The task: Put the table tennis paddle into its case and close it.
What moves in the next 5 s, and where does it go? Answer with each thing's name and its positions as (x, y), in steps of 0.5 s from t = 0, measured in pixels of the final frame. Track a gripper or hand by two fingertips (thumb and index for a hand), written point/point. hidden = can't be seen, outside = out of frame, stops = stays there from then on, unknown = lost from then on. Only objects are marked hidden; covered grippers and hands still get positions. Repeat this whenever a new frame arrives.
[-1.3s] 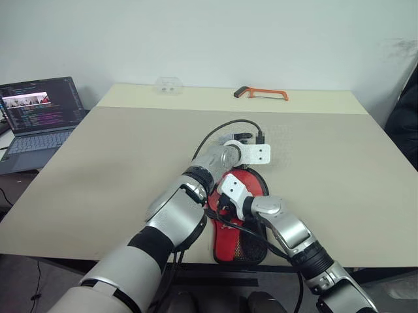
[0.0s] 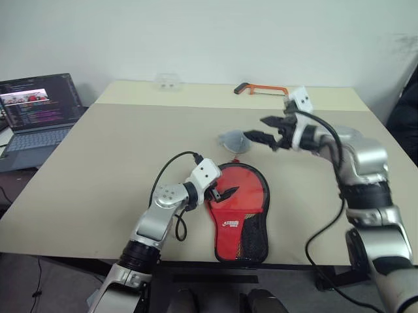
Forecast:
red and black paddle case: (239, 213) (238, 213) (239, 213) (239, 213) (240, 213) (242, 213) (245, 213) (246, 213) (246, 213) (248, 214) (251, 214)
grey and white plush zipper charm: (235, 142) (233, 142) (234, 141) (239, 140) (245, 139) (255, 138) (264, 137) (269, 137) (276, 141) (286, 158) (294, 186)
left gripper: (239, 187)/(236, 190) (237, 189)/(234, 192) (234, 188)/(231, 191) (230, 187)/(227, 191) (232, 188)/(230, 192) (244, 190)/(241, 193) (255, 193)/(252, 195) (259, 191)/(256, 193) stops
right gripper: (259, 119)/(243, 133) (241, 122)/(228, 133) (234, 134)/(224, 143) (241, 135)/(230, 141) (247, 135)/(237, 140) (257, 134)/(246, 140) (266, 134)/(256, 139) (271, 134)/(261, 139) (277, 137)/(268, 143) (288, 154)/(281, 161) (297, 184)/(292, 192)
human hand on the left: outside outside (5, 141)/(20, 148) (13, 139)/(41, 149) (14, 146)/(42, 158) (8, 163)/(32, 176) (3, 180)/(22, 194) (3, 189)/(25, 203) (2, 220)/(25, 230) outside outside

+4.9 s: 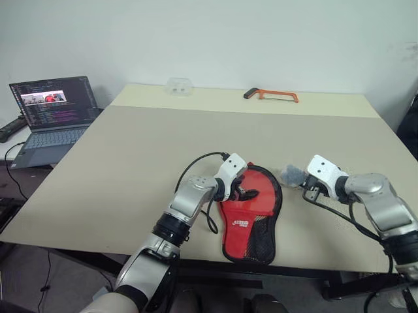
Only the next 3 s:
grey and white plush zipper charm: (295, 177) (292, 224) (271, 293) (269, 308) (268, 299) (280, 247) (288, 236)
left gripper: (259, 192)/(256, 194) (261, 190)/(259, 193) (265, 191)/(263, 194) (264, 192)/(261, 194) (263, 192)/(260, 194) (250, 186)/(261, 205) (190, 186)/(195, 211)
right gripper: (297, 174)/(292, 182) (296, 221)/(293, 230) (274, 281)/(272, 295) (273, 299)/(271, 309) (274, 289)/(273, 305) (285, 237)/(285, 267) (306, 230)/(308, 258)

